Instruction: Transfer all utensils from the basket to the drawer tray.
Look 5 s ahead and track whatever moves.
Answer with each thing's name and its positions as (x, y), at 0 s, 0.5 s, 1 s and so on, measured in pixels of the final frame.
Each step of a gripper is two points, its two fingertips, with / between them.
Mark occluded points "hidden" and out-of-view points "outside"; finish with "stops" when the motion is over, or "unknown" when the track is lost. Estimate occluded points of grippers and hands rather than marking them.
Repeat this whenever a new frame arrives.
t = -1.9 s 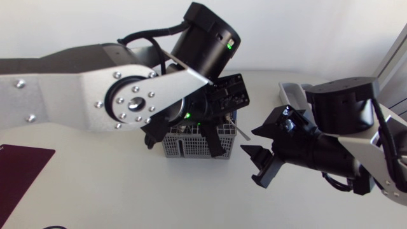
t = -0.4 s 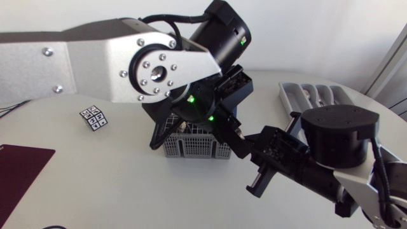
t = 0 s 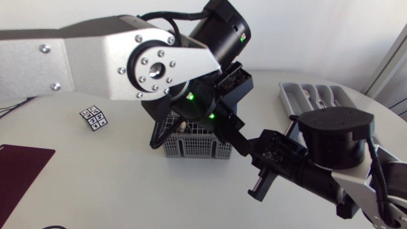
small metal spoon: hidden (269, 148) (306, 146) (353, 132) (352, 140) (350, 143) (348, 144) (348, 144) hidden hidden hidden
robot's left gripper: (235, 129)/(235, 129) (223, 97)/(223, 97) (206, 94)/(206, 94) (186, 97)/(186, 97) (176, 107)/(176, 107) (171, 110)/(172, 110) (172, 106)/(185, 138) (191, 104)/(188, 139) (197, 114)/(189, 135) (192, 116)/(187, 127) (192, 116)/(187, 127)
robot's right gripper: (244, 144)/(244, 144) (265, 149)/(266, 149) (302, 147)/(302, 147) (347, 134)/(347, 134) (348, 142)/(348, 141) (350, 147)/(351, 140) (331, 144)/(334, 132) (301, 152)/(304, 137) (282, 160)/(285, 144) (266, 163)/(269, 147) (254, 159)/(257, 143)

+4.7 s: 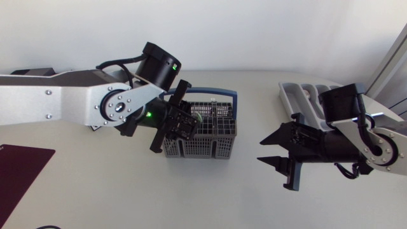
round metal spoon: hidden hidden hidden hidden hidden (186, 102) (211, 124) (226, 130) (236, 134) (237, 135) (246, 136)
robot's left gripper: (192, 116)/(187, 127) (192, 116)/(187, 127) (194, 115)/(188, 126) (193, 110)/(188, 122) (190, 100)/(186, 113) (182, 94)/(182, 94) (199, 102)/(199, 102) (214, 113)/(214, 113) (219, 123)/(219, 123) (214, 117)/(215, 118) (215, 119)/(215, 119)
robot's right gripper: (257, 161)/(260, 145) (253, 162)/(256, 146) (253, 165)/(256, 149) (251, 167)/(254, 151) (253, 168)/(256, 151) (252, 168)/(256, 150) (243, 158)/(250, 141) (229, 150)/(239, 133) (227, 137)/(236, 124) (227, 131)/(231, 126) (229, 129)/(229, 129)

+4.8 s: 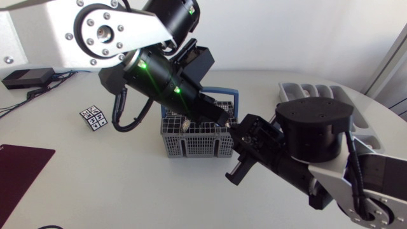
round metal spoon: (238, 135) (258, 138) (279, 140) (306, 140) (342, 136) (349, 140) (348, 142) stops
robot's left gripper: (215, 119)/(215, 119) (209, 97)/(209, 97) (182, 80)/(182, 80) (171, 96)/(171, 96) (167, 111)/(167, 111) (162, 121)/(162, 121) (162, 129)/(162, 129) (159, 137)/(160, 137) (154, 130)/(170, 157) (154, 126)/(168, 152) (156, 122)/(170, 148)
robot's right gripper: (229, 129)/(230, 128) (228, 135)/(228, 135) (258, 138)/(259, 138) (300, 144)/(300, 144) (338, 137)/(338, 137) (344, 142)/(344, 140) (341, 139)/(343, 128) (280, 137)/(285, 125) (224, 127)/(233, 118) (192, 129)/(202, 124) (182, 127)/(193, 123)

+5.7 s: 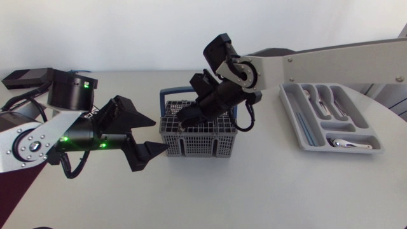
metal teaspoon: (184, 132) (187, 127) (191, 122) (198, 112) (224, 104) (282, 111) (347, 131) (347, 139) (346, 142) stops
grey cutlery basket with blue handle: (198, 126) (201, 125) (204, 124) stops
robot's left gripper: (156, 122)/(170, 147) (156, 122)/(170, 148) (156, 123)/(170, 148) (159, 124)/(173, 150) (161, 128)/(175, 154) (171, 121)/(187, 144) (181, 116)/(197, 140) (185, 113)/(202, 138) (194, 107)/(207, 138) (204, 101)/(207, 130) (212, 111)/(208, 128)
robot's right gripper: (182, 128)/(184, 127) (180, 122)/(180, 122) (189, 114)/(189, 114) (199, 105)/(199, 105) (218, 98)/(218, 98) (293, 97)/(293, 97) (350, 124)/(350, 124) (362, 135)/(362, 135) (350, 146)/(360, 143) (337, 142)/(361, 133) (325, 136)/(351, 126)

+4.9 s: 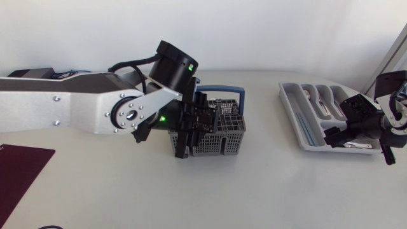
green plastic spoon: hidden hidden hidden hidden hidden hidden (206, 116) (200, 106) (214, 118) (235, 128) (255, 144)
robot's left gripper: (210, 111)/(207, 130) (215, 109)/(210, 120) (212, 104)/(206, 114) (211, 107)/(205, 117) (212, 101)/(205, 111) (210, 96)/(203, 107) (202, 92)/(195, 104) (193, 86)/(187, 100) (198, 92)/(197, 108) (218, 117)/(219, 118) (233, 138)/(234, 138)
robot's right gripper: (326, 138)/(352, 128) (321, 136)/(346, 126) (318, 137)/(343, 127) (318, 139)/(343, 129) (319, 138)/(345, 128) (319, 139)/(345, 129) (320, 141)/(347, 130) (320, 141)/(346, 130) (318, 142)/(344, 130) (295, 144)/(321, 124) (265, 165)/(286, 135)

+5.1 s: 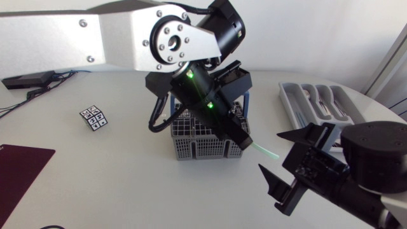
green plastic spoon: (258, 147) (254, 144) (251, 143) (251, 142) (251, 141) (260, 142) (295, 140) (335, 137) (345, 138) (348, 140) (350, 143)
robot's left gripper: (235, 137)/(236, 138) (235, 137)/(236, 137) (232, 136)/(232, 136) (232, 137)/(233, 138) (232, 137)/(232, 137) (218, 101)/(219, 101) (187, 79)/(187, 79) (170, 93)/(170, 93) (157, 103)/(158, 103) (150, 109)/(151, 110) (148, 113)/(149, 113)
robot's right gripper: (259, 167)/(278, 136) (243, 159)/(261, 131) (241, 146)/(252, 128) (243, 140)/(247, 135) (245, 139)/(246, 137) (252, 142)/(253, 140) (298, 140)/(299, 138) (329, 141)/(330, 139) (347, 139)/(348, 137) (350, 143)/(350, 140) (351, 141)/(352, 132)

